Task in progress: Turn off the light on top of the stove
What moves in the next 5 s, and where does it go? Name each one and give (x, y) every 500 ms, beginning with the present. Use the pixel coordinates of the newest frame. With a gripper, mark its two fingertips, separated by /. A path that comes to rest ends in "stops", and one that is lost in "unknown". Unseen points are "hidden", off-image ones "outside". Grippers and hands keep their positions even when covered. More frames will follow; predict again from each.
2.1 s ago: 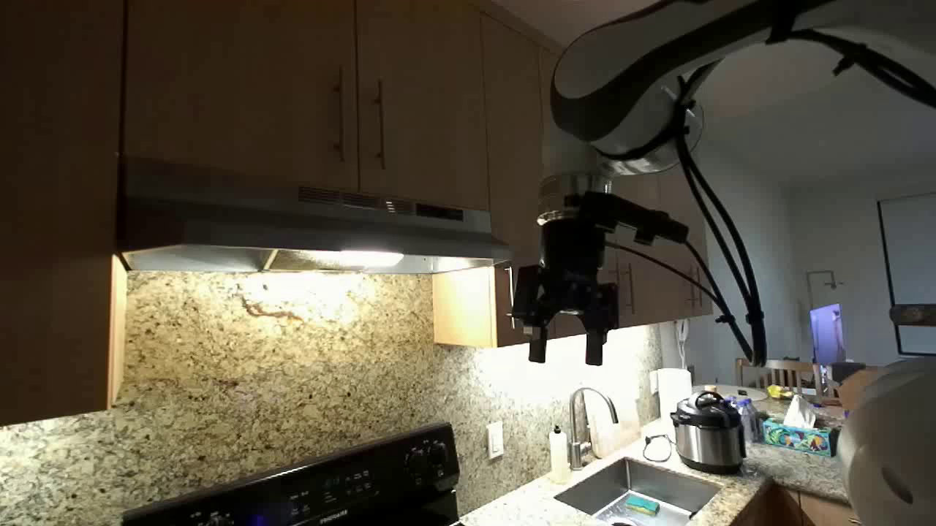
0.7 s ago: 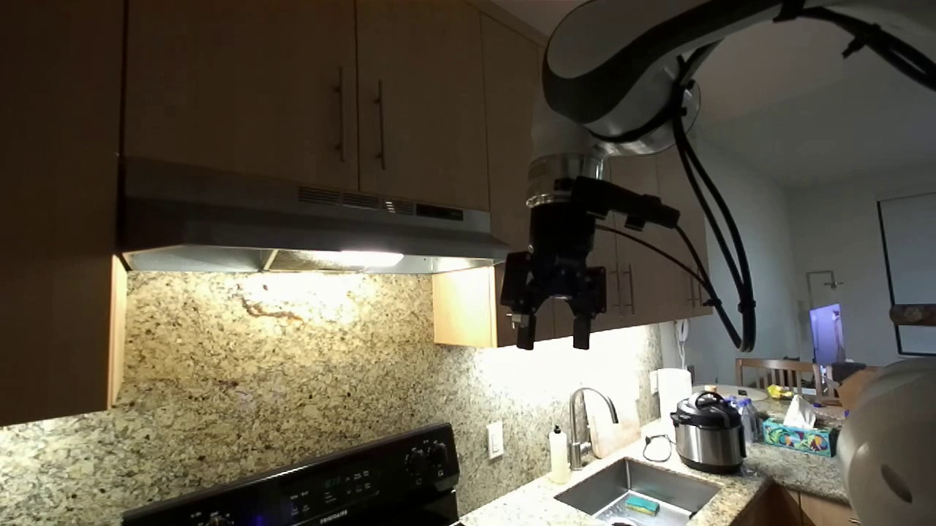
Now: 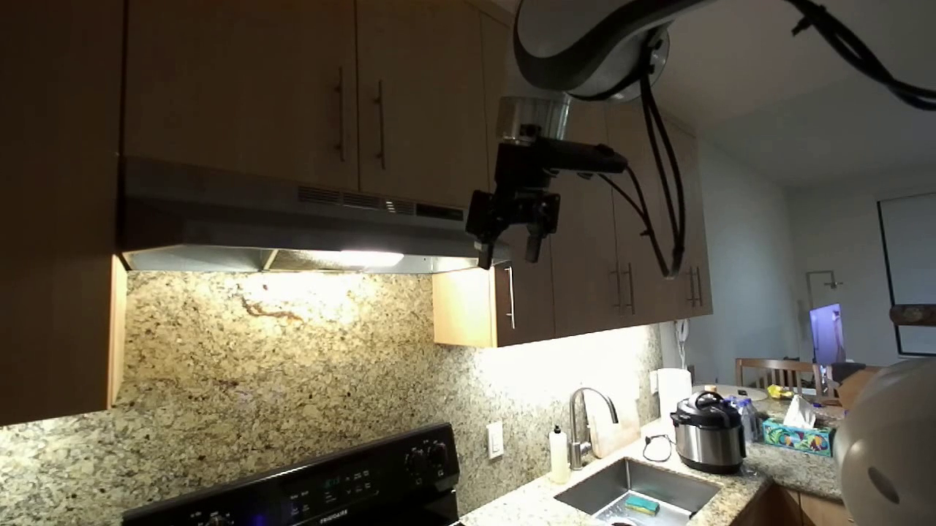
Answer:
gripper: (530, 262)/(486, 268) (519, 246)/(475, 252) (506, 240)/(462, 244) (484, 223)/(442, 224) (468, 190)/(428, 185) (450, 197)/(412, 191) (449, 195)/(411, 189) (454, 197)/(417, 191) (450, 203)/(414, 193) (459, 198)/(425, 189) (459, 197)/(428, 188)

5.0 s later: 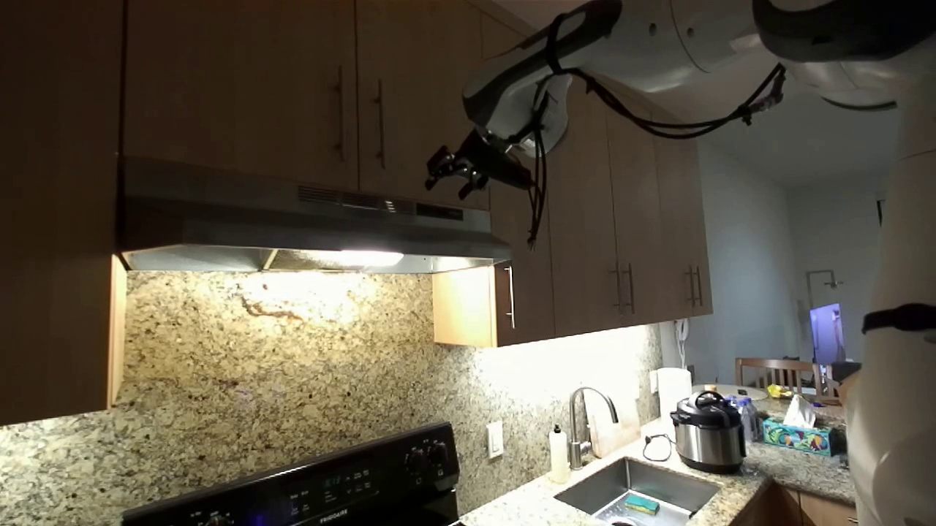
gripper: (459, 197)/(428, 188) (448, 201)/(421, 188) (450, 210)/(424, 198) (451, 208)/(425, 197) (448, 210)/(422, 200) (437, 205)/(410, 200) (446, 208)/(417, 207) (451, 199)/(421, 195) (450, 202)/(419, 198) (447, 215)/(416, 212) (448, 212)/(418, 209)

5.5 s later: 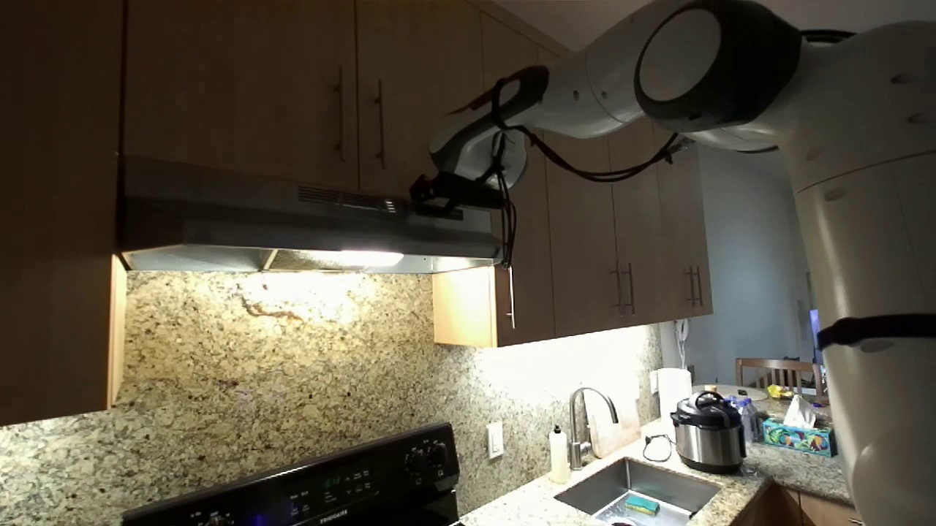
gripper: (444, 212)/(414, 209) (445, 213)/(415, 209) (445, 214)/(415, 210) (453, 213)/(424, 208) (466, 212)/(439, 207) (470, 216)/(443, 211) (483, 222)/(456, 219) (473, 220)/(446, 217) stops

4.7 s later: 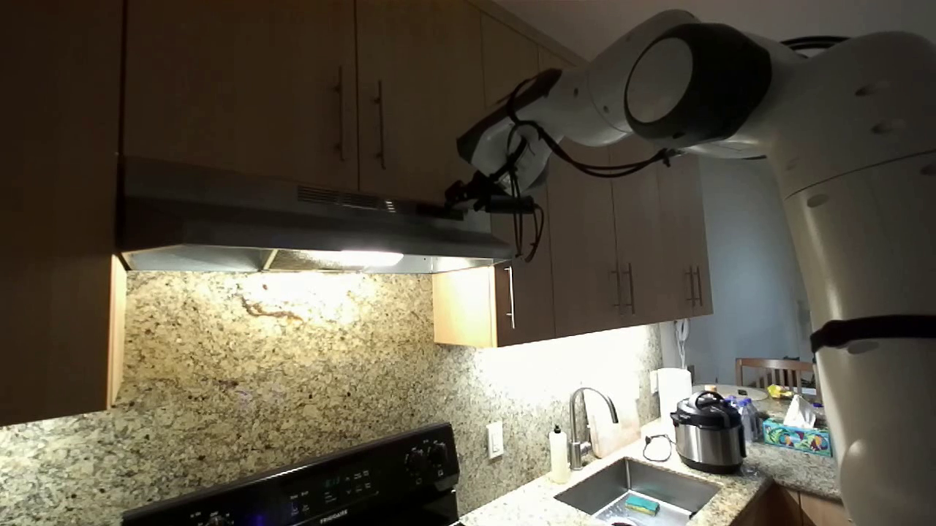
gripper: (474, 209)/(447, 208) (472, 214)/(445, 213) (470, 214)/(443, 214) (472, 214)/(446, 215) (487, 218)/(460, 219) (491, 211)/(464, 212) (490, 199)/(461, 200) (484, 202)/(452, 201) (501, 194)/(466, 191) (502, 196)/(467, 193) (509, 209)/(474, 206)

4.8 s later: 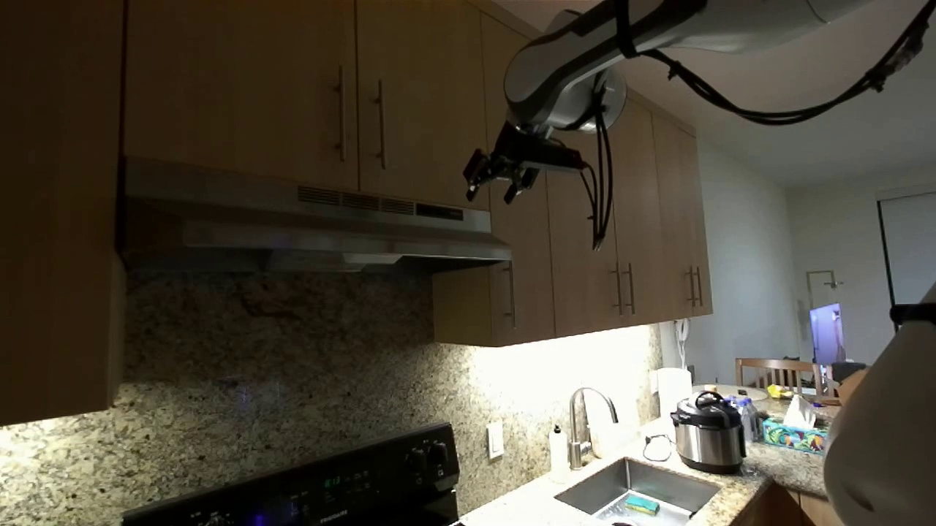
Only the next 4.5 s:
gripper: (506, 202)/(470, 199) (516, 219)/(481, 217) (516, 260)/(479, 260) (508, 274)/(469, 275) (509, 278)/(470, 280) (505, 304)/(470, 306) (514, 317)/(482, 319) (514, 317)/(482, 318) (513, 324)/(481, 325) (529, 365)/(496, 369)

